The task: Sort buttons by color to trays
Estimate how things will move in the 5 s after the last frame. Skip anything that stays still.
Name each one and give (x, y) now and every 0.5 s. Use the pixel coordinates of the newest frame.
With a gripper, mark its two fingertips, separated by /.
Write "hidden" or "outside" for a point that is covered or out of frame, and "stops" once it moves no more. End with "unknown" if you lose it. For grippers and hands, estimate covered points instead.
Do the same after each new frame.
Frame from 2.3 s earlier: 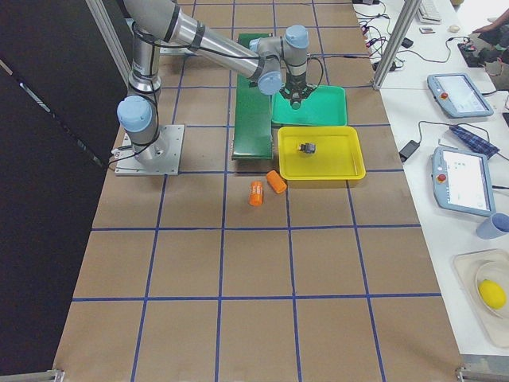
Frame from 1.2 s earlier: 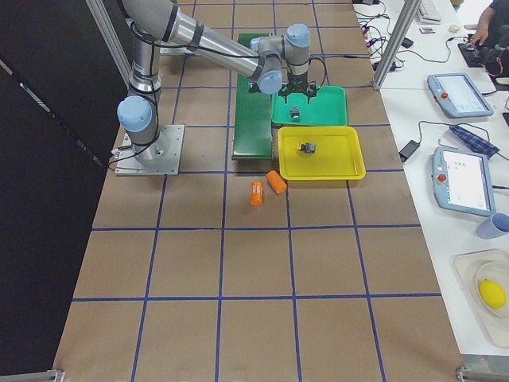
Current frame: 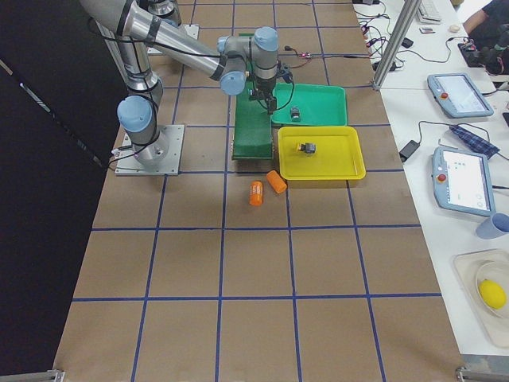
green push button: (254, 95) (254, 98) (254, 101) (254, 104) (254, 108) (254, 110) (254, 112) (261, 110) (271, 107) (288, 104) (290, 106)
yellow push button: hidden (253, 76) (253, 79) (253, 81) (253, 84) (253, 87) (253, 91) (253, 93) (253, 96) (253, 99) (253, 102)
robot's right gripper: (263, 99)/(271, 113) (256, 101)/(259, 116) (256, 100)/(258, 116) (259, 97)/(261, 112) (258, 97)/(260, 112) (257, 97)/(260, 113) (254, 101)/(256, 116) (255, 107)/(256, 114) (275, 104)/(275, 109) (293, 97)/(294, 103) (291, 92)/(293, 106)

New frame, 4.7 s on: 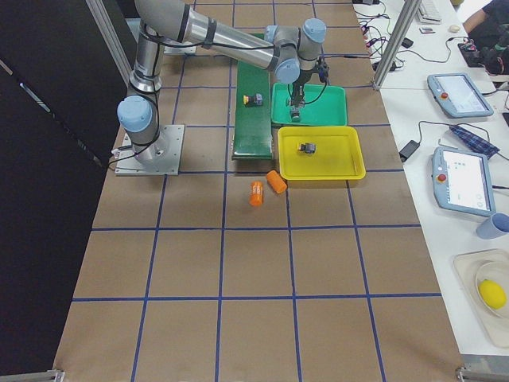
green push button: (293, 103) (288, 108) (283, 114) stops
yellow push button: (253, 100) (253, 103) (253, 106) (253, 109) (253, 111) (263, 116) (292, 124) (297, 136) (302, 148) (306, 160) (306, 161)
robot's right gripper: (293, 97)/(294, 103) (289, 91)/(291, 106) (266, 90)/(268, 105) (257, 98)/(259, 113) (257, 105)/(258, 116) (263, 109)/(264, 115) (295, 117)/(297, 124) (308, 140)/(311, 148) (306, 125)/(312, 141) (290, 78)/(293, 93) (268, 43)/(270, 57)

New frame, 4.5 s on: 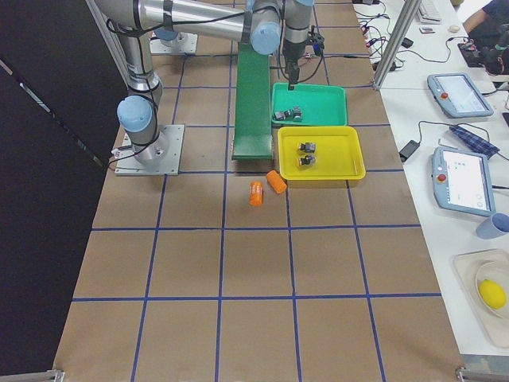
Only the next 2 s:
robot's right gripper: (288, 74)/(291, 89) (267, 41)/(268, 56) (261, 36)/(262, 51) stops

